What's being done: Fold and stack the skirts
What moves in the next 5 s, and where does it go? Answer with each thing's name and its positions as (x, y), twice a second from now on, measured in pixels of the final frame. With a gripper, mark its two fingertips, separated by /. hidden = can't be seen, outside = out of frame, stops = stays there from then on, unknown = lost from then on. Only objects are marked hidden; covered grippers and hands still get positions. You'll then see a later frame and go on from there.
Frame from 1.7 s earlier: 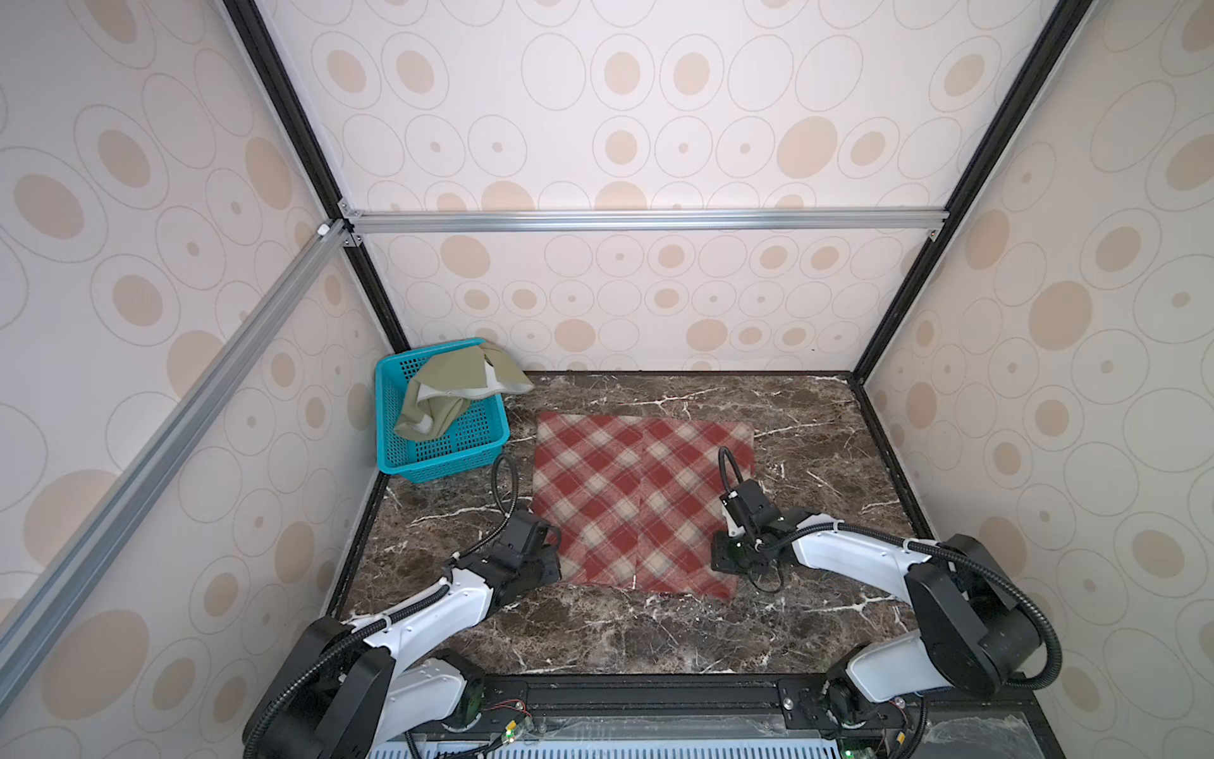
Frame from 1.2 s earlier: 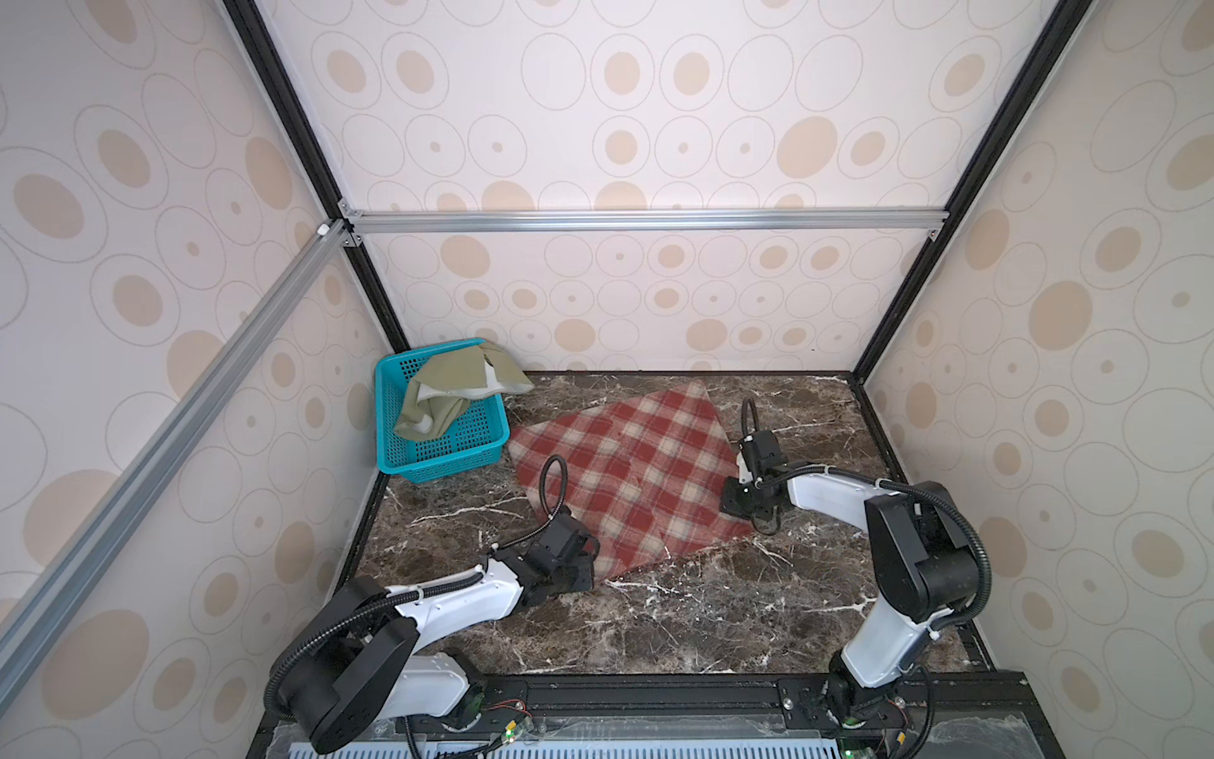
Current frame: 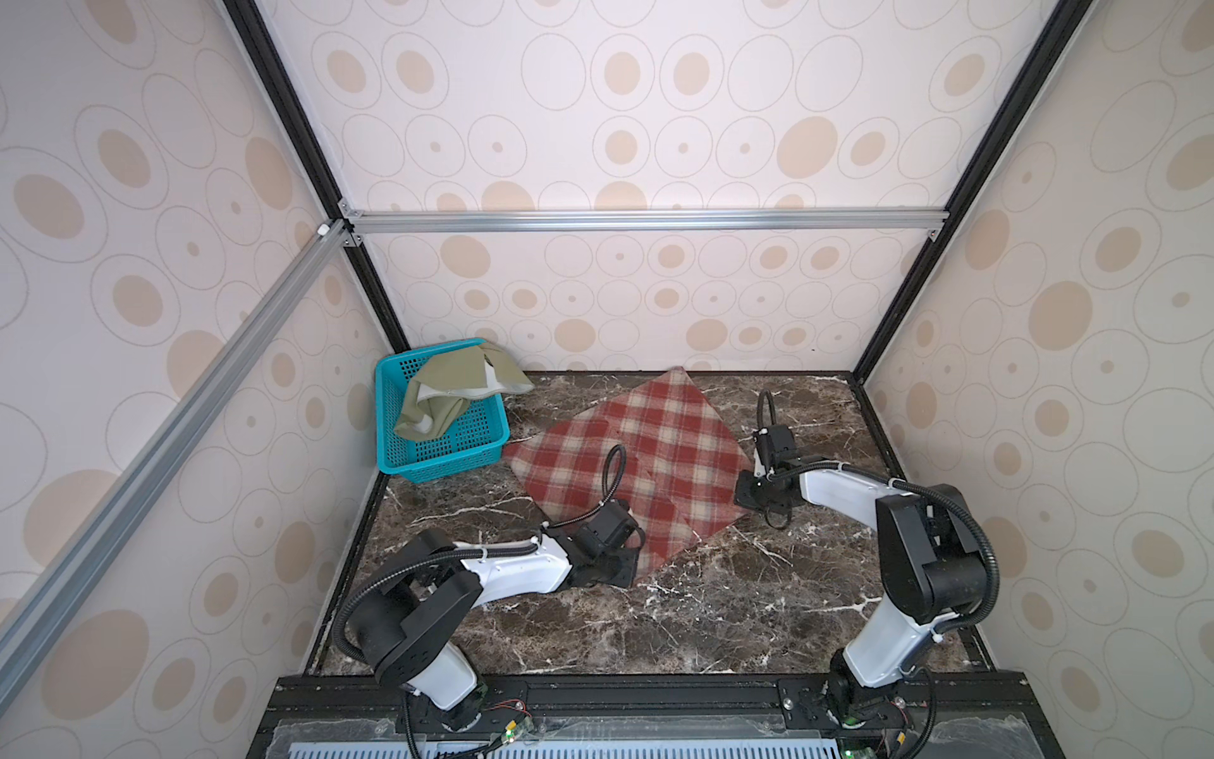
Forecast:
red plaid skirt: (637, 469) (648, 474) (658, 479) (659, 481) (658, 481) (656, 482) (656, 482) (656, 482) (650, 484) stops
robot's left gripper: (634, 570)/(634, 570) (691, 579)/(691, 579) (582, 520)/(582, 520) (531, 524)/(545, 514) (526, 526)/(541, 514) (527, 521)/(533, 515) (520, 515)/(531, 504) (528, 506)/(530, 504) (519, 504)/(519, 503) stops
robot's right gripper: (743, 500)/(743, 500) (746, 511)/(746, 511) (698, 564)/(698, 564) (701, 581)/(701, 581) (708, 592)/(708, 592) (705, 585)/(705, 585) (700, 582)/(700, 582) (699, 580)/(699, 580) (706, 580)/(706, 580) (685, 596)/(701, 584) (682, 600)/(696, 586)

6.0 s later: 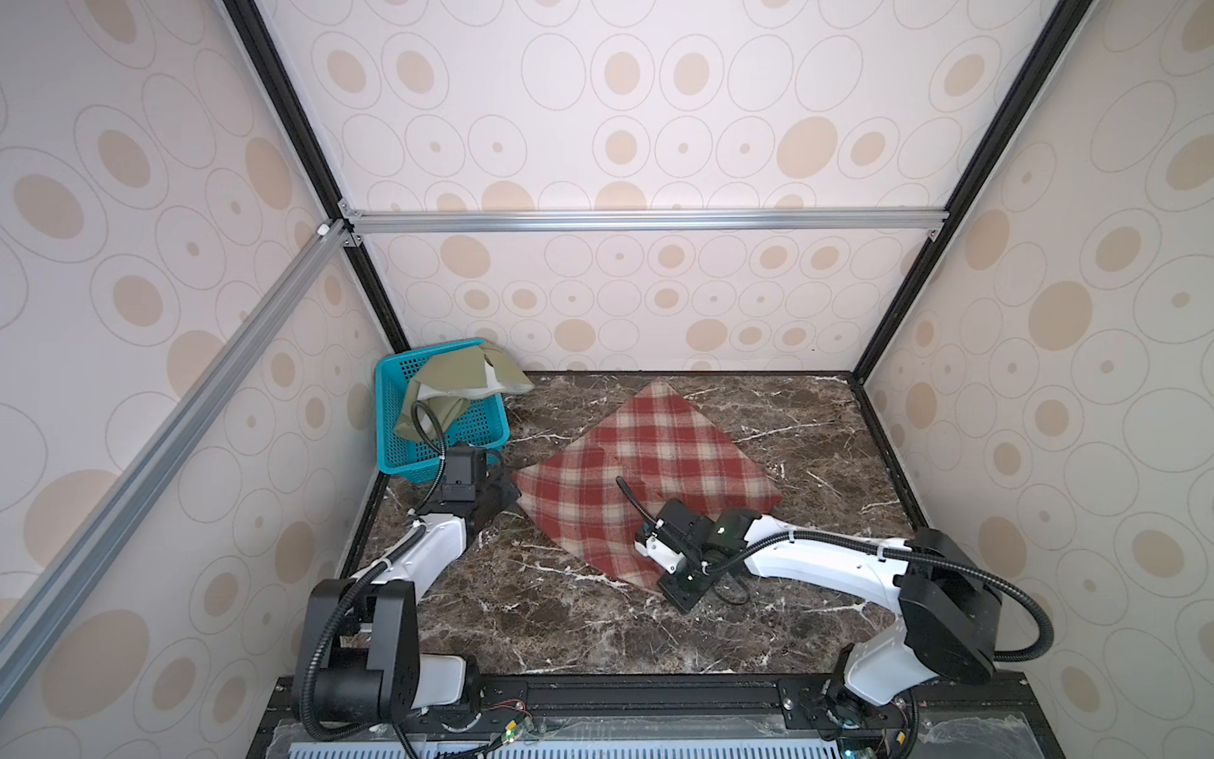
red plaid skirt: (645, 486) (615, 494) (588, 504) (588, 508) (599, 507) (606, 503) stops
robot's left gripper: (508, 485)/(508, 484) (473, 471)/(473, 471) (452, 459)/(452, 459) (502, 431)/(502, 431) (543, 398)/(543, 398) (565, 390)/(565, 389) (572, 389)/(572, 388) (573, 396)/(573, 396) (576, 403)/(576, 403) (574, 401)/(589, 393) (575, 402)/(594, 392)
robot's right gripper: (669, 597)/(669, 596) (650, 597)/(651, 596) (634, 622)/(634, 621) (643, 600)/(643, 600) (667, 565)/(667, 565) (676, 558)/(676, 558) (683, 544)/(683, 544) (685, 542)/(686, 542) (689, 544)/(689, 544) (686, 544)/(698, 543) (689, 537)/(708, 536)

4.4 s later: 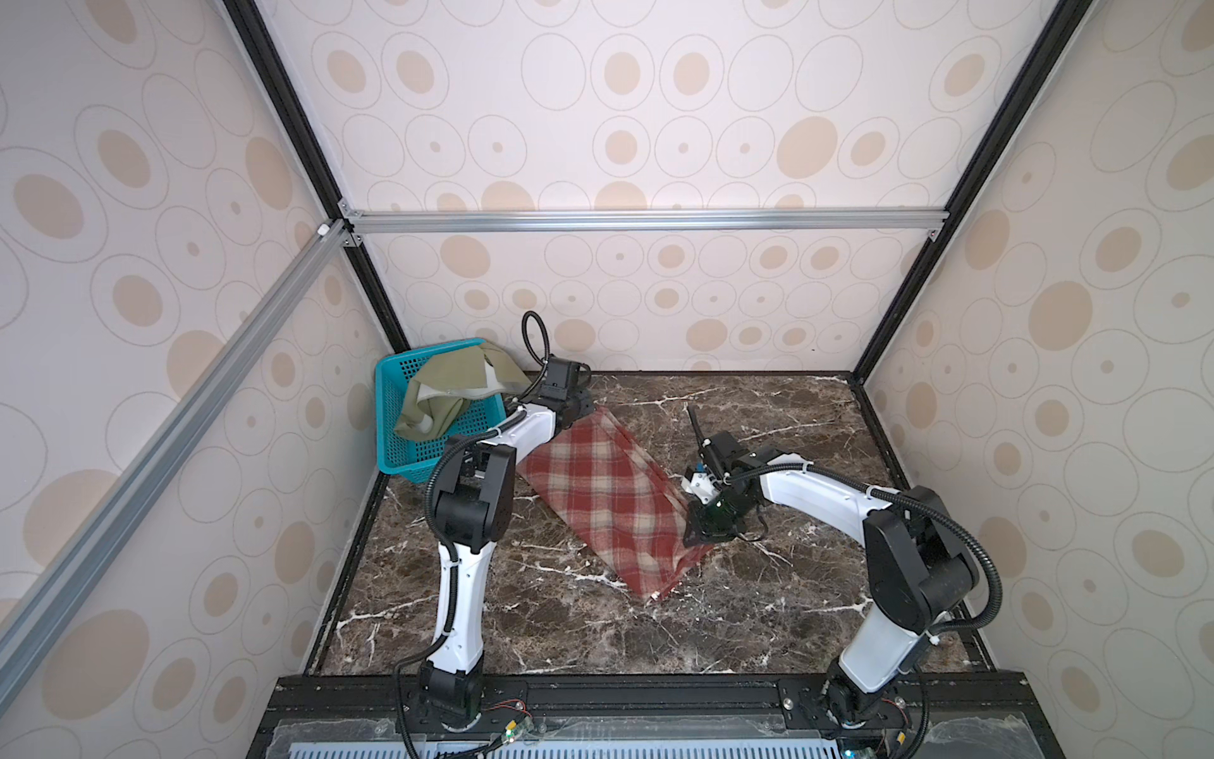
robot's left gripper: (574, 403)/(587, 396) (575, 402)/(592, 393) (580, 410)/(600, 400) (584, 405)/(597, 399) (591, 403)/(591, 403) (592, 390)/(593, 389) (602, 389)/(603, 388) (606, 395)/(607, 395) (600, 401)/(617, 393) (587, 416)/(597, 411) (573, 471)/(582, 468)
robot's right gripper: (685, 544)/(696, 543) (691, 538)/(708, 537) (693, 537)/(694, 537) (693, 540)/(694, 540) (693, 541)/(694, 541) (697, 543)/(698, 543) (701, 552)/(702, 552) (703, 554)/(704, 554) (703, 557)/(716, 557) (698, 544)/(698, 544) (698, 557)/(698, 557)

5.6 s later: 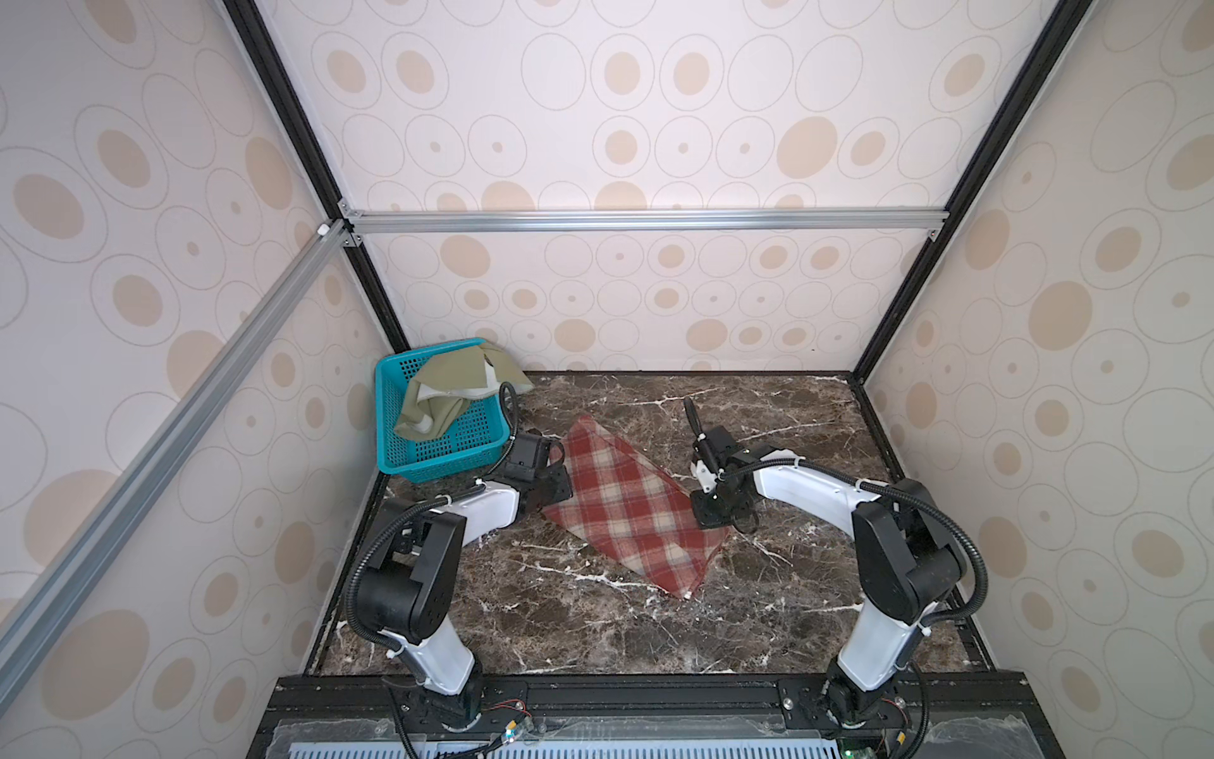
robot's left gripper: (561, 485)/(571, 481) (546, 479)/(555, 476) (540, 491)/(548, 488) (528, 520)/(538, 515) (536, 495)/(546, 491) (538, 513)/(547, 508) (539, 531)/(548, 526) (543, 527)/(551, 523) (537, 528)/(545, 523) (532, 507)/(541, 502) (592, 508)/(600, 506)
robot's right gripper: (702, 523)/(702, 523) (669, 566)/(669, 566) (689, 579)/(689, 579) (701, 548)/(701, 548) (703, 564)/(703, 564) (706, 566)/(706, 566) (707, 528)/(707, 528) (674, 523)/(674, 523) (686, 541)/(686, 541) (696, 516)/(697, 516) (721, 515)/(735, 521)

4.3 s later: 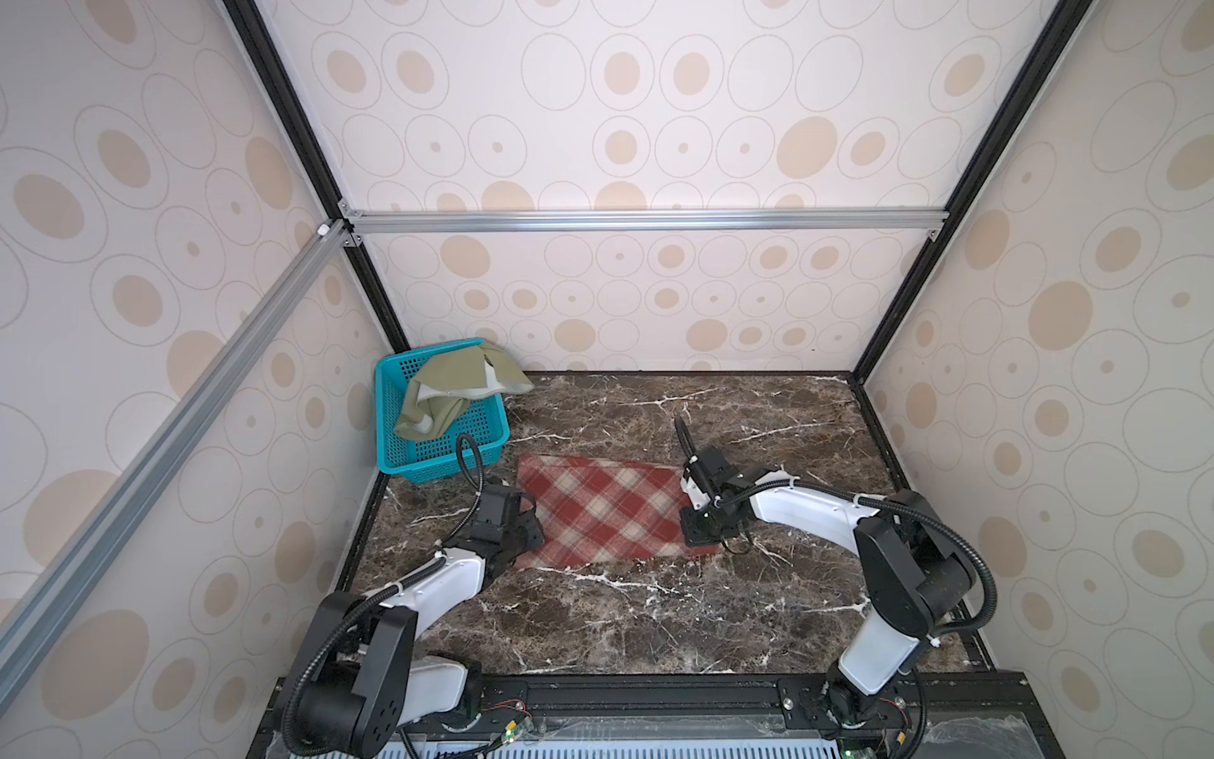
red plaid skirt: (611, 510) (613, 510) (615, 510) (615, 510) (615, 510) (615, 510) (618, 512) (628, 514) (643, 516) (666, 516) (687, 517)
robot's left gripper: (530, 528)/(538, 523) (560, 506)/(570, 502) (650, 490)/(658, 489) (685, 492)/(692, 492) (684, 502)/(691, 501) (686, 501)/(692, 501) (687, 501)/(693, 500) (686, 501)/(691, 501) (621, 481)/(626, 480) (598, 519)/(603, 518) (622, 532)/(626, 531)
robot's right gripper: (689, 538)/(689, 538) (713, 512)/(721, 513) (713, 510)/(730, 518) (711, 508)/(724, 515) (709, 509)/(720, 516) (705, 506)/(713, 511) (700, 504)/(706, 509) (707, 508)/(709, 509) (737, 503)/(739, 503) (756, 489)/(759, 490) (749, 473)/(752, 474)

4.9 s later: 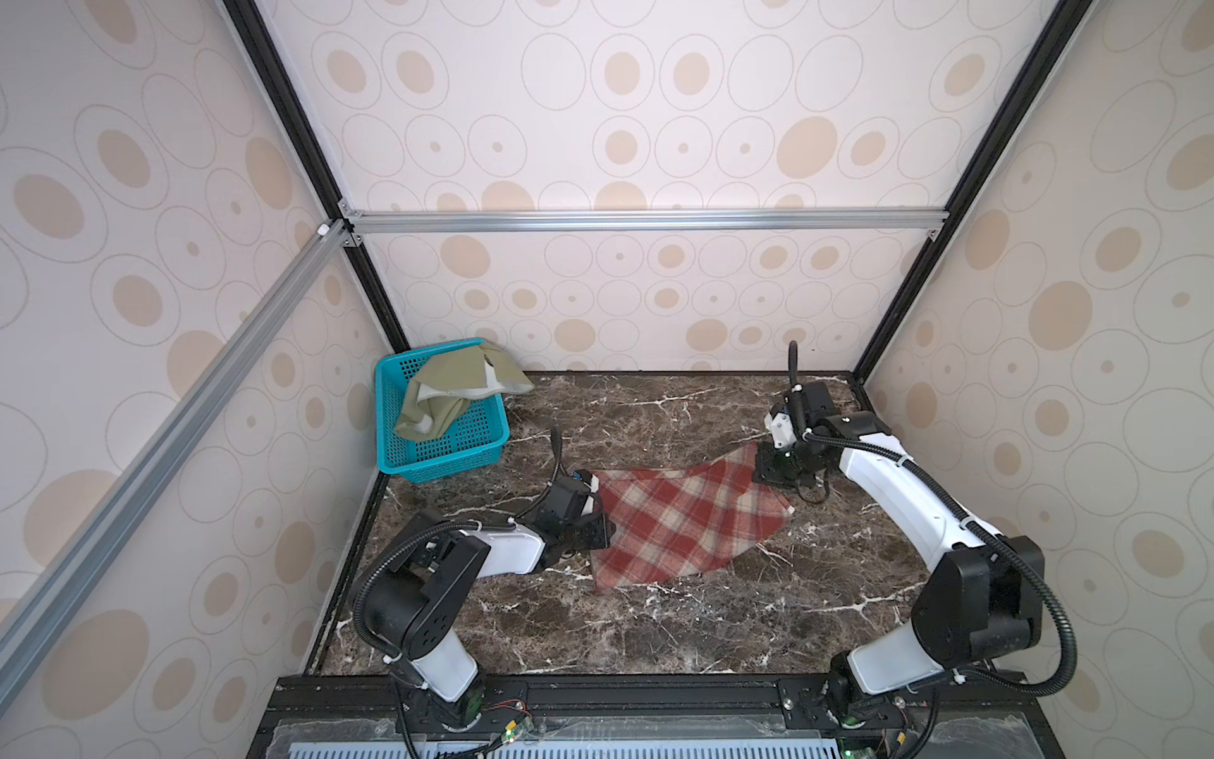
robot's left gripper: (615, 530)/(619, 529) (648, 539)/(651, 538) (663, 543)/(666, 542) (673, 545)/(675, 544) (657, 543)/(660, 543) (654, 545)/(657, 545) stops
robot's right gripper: (753, 477)/(756, 478) (725, 478)/(728, 478) (701, 495)/(704, 495) (688, 507)/(690, 507) (685, 509)/(688, 509) (683, 509)/(686, 509) (678, 511)/(680, 511) (679, 505)/(681, 505) (673, 516)/(675, 516) (667, 522)/(670, 523) (650, 520)/(663, 522)

